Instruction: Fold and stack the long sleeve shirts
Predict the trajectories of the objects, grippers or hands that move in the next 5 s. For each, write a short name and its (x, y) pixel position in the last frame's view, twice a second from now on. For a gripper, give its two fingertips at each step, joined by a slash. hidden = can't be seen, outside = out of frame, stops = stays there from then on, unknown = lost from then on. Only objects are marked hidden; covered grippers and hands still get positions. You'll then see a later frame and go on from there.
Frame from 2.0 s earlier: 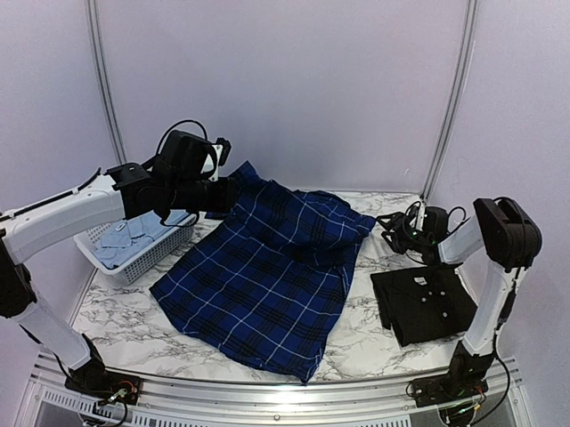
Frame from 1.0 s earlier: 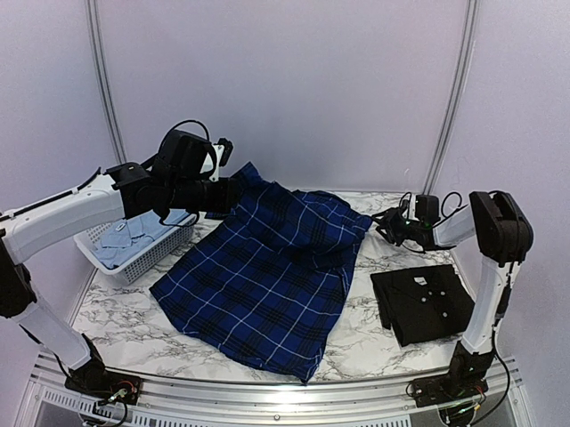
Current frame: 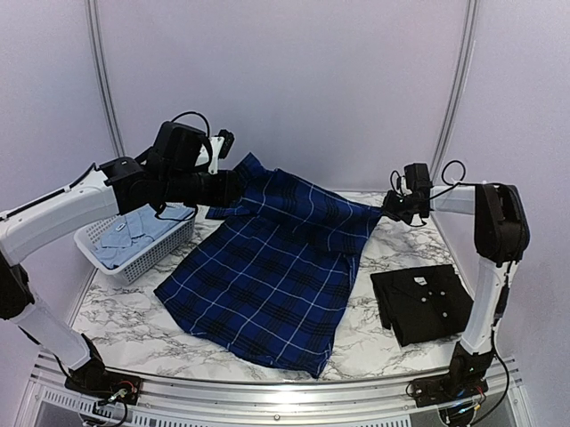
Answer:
robot's left gripper: (241, 190)/(241, 190) (236, 184)/(236, 184) (222, 167)/(222, 167) (225, 173)/(225, 173) (230, 178)/(230, 178) (238, 186)/(238, 186) (241, 181)/(241, 181) (243, 179)/(243, 179) (243, 179)/(243, 179) (243, 179)/(243, 179) (246, 161)/(247, 161)
robot's right gripper: (384, 212)/(384, 212) (373, 214)/(389, 217) (356, 214)/(376, 215) (329, 284)/(345, 281) (331, 287)/(336, 287) (349, 275)/(359, 275) (316, 336)/(331, 333) (318, 369)/(337, 363) (320, 354)/(336, 350) (320, 347)/(331, 345) (325, 348)/(325, 348)

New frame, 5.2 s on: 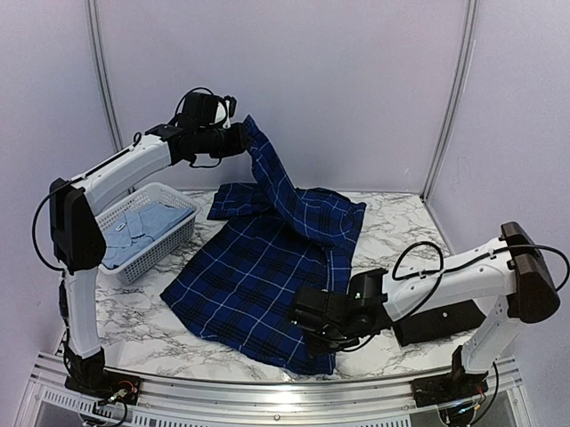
blue plaid shirt: (270, 263) (265, 251) (263, 246) (262, 246) (260, 252) (259, 258) (257, 263) (257, 264) (257, 264) (257, 266) (256, 269)
robot's left gripper: (250, 142)/(250, 142) (258, 117)/(259, 117) (258, 111)/(259, 110) (257, 103)/(258, 103) (261, 121)/(262, 121) (271, 168)/(272, 168) (263, 159)/(264, 159) (261, 127)/(263, 127) (263, 171)/(264, 171) (259, 182)/(261, 181) (263, 278)/(264, 278)
robot's right gripper: (318, 343)/(318, 343) (280, 310)/(280, 310) (251, 299)/(251, 299) (245, 300)/(245, 300) (251, 294)/(256, 295) (320, 243)/(327, 245) (321, 242)/(323, 242) (320, 253)/(322, 254) (323, 233)/(326, 234) (316, 280)/(317, 280) (330, 251)/(333, 252)

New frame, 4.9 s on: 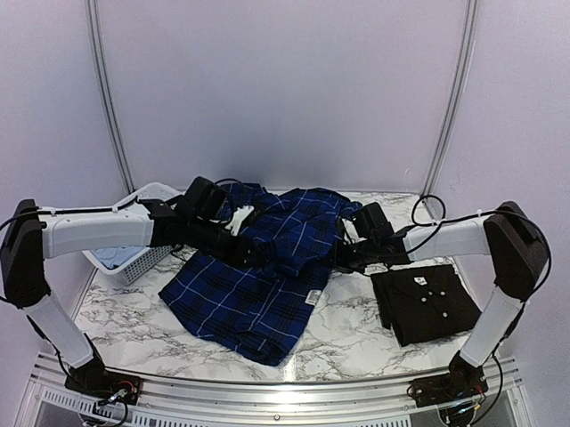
robot's left gripper: (263, 262)/(264, 263) (261, 284)/(263, 285) (260, 283)/(263, 284) (257, 275)/(260, 276) (229, 192)/(231, 191) (220, 157)/(223, 156) (203, 150)/(205, 150) (197, 157)/(199, 156) (248, 184)/(251, 183) (265, 276)/(267, 277) (266, 301)/(269, 303)
robot's right gripper: (323, 262)/(326, 263) (339, 221)/(346, 224) (333, 223)/(341, 229) (338, 210)/(347, 218) (339, 204)/(348, 212) (338, 204)/(344, 209) (338, 209)/(342, 212) (336, 212)/(341, 216) (335, 211)/(341, 216) (337, 211)/(343, 216) (341, 205)/(347, 210)

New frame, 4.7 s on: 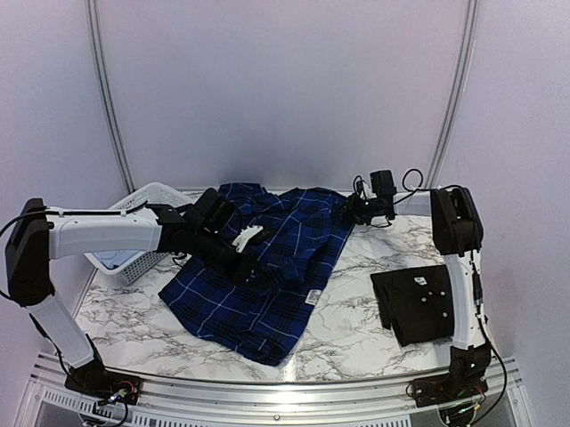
blue plaid shirt: (256, 269) (257, 269) (257, 269) (259, 269) (272, 273) (297, 279) (305, 281) stops
robot's left gripper: (265, 285)/(268, 287) (261, 304)/(266, 307) (253, 297)/(269, 307) (273, 317)/(279, 320) (284, 331)/(289, 334) (345, 339)/(351, 342) (323, 306)/(336, 310) (237, 297)/(251, 299) (215, 309)/(231, 311) (211, 314)/(227, 316) (211, 317)/(227, 319)
robot's right gripper: (338, 211)/(344, 216) (342, 206)/(348, 211) (342, 209)/(350, 213) (315, 219)/(321, 222) (313, 233)/(319, 236) (348, 223)/(353, 226) (344, 215)/(350, 218) (337, 207)/(343, 210) (344, 207)/(353, 210) (347, 208)/(355, 211) (343, 210)/(349, 213)

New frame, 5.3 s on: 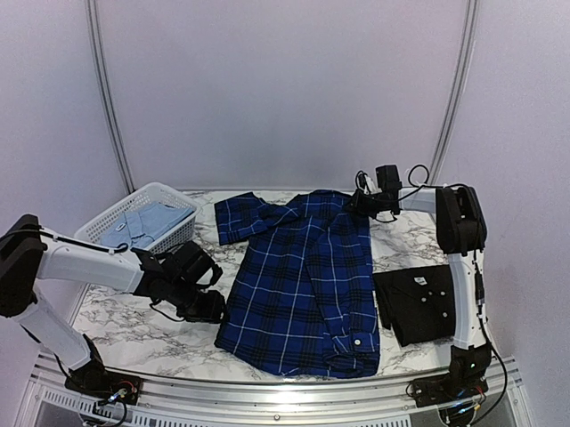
robot's left gripper: (214, 319)/(229, 320) (223, 327)/(225, 327) (230, 338)/(230, 338) (225, 304)/(242, 304) (231, 228)/(251, 227) (240, 234)/(262, 235) (245, 232)/(254, 233) (244, 233)/(259, 235) (247, 233)/(255, 234) (248, 230)/(248, 230) (247, 192)/(247, 192)
robot's right gripper: (344, 207)/(346, 209) (348, 206)/(348, 206) (351, 203)/(353, 204) (344, 201)/(359, 205) (349, 191)/(366, 194) (355, 196)/(371, 200) (354, 197)/(370, 200) (355, 197)/(370, 200) (354, 197)/(370, 200) (354, 197)/(370, 200) (346, 200)/(362, 202)

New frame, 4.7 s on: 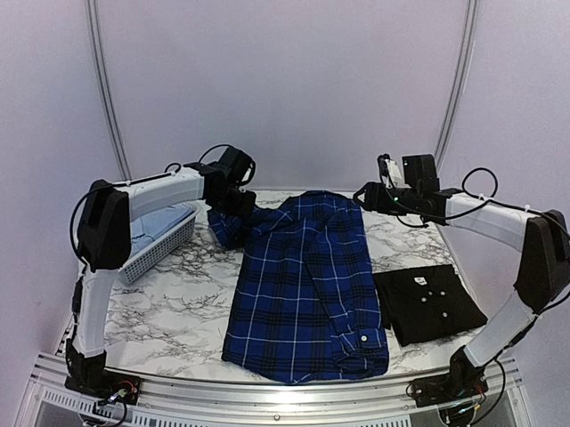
robot's left gripper: (244, 210)/(244, 210) (251, 188)/(251, 188) (275, 197)/(275, 197) (277, 197)/(277, 197) (278, 198)/(278, 198) (281, 200)/(281, 200) (270, 209)/(286, 206) (213, 253)/(233, 251) (202, 332)/(216, 333) (220, 349)/(229, 350) (231, 352)/(231, 352)
robot's right gripper: (353, 197)/(369, 201) (330, 205)/(347, 206) (313, 217)/(330, 218) (288, 239)/(304, 247) (271, 223)/(288, 234) (271, 226)/(283, 232) (279, 222)/(279, 222) (284, 193)/(284, 193) (294, 165)/(294, 165) (296, 157)/(296, 157) (304, 127)/(304, 127)

